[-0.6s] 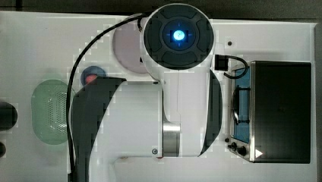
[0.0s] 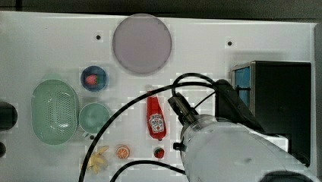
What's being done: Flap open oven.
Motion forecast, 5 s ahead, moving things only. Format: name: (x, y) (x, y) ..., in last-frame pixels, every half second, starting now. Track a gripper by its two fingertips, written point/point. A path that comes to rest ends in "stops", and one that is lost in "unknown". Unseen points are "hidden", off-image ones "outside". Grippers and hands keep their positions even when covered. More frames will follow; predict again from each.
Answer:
blue oven door with black handle: (241, 105) (241, 105) (241, 105) (241, 105) (241, 105) (241, 105) (241, 105) (241, 105) (240, 105) (229, 104) (218, 103)
gripper: (205, 140)/(181, 108) (193, 125)/(182, 111) (192, 132)/(184, 124) (239, 129)/(229, 124) (259, 117)/(248, 115) (257, 114)/(247, 112) (250, 113)/(242, 112) (250, 111)/(241, 111) (242, 109)/(234, 109) (223, 105)/(215, 105) (202, 106)/(195, 106)

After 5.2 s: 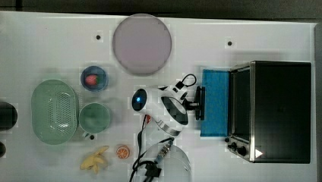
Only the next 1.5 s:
gripper: (199, 108)/(193, 108) (196, 106)/(190, 106) (185, 90)/(179, 86) (175, 79)/(168, 71)

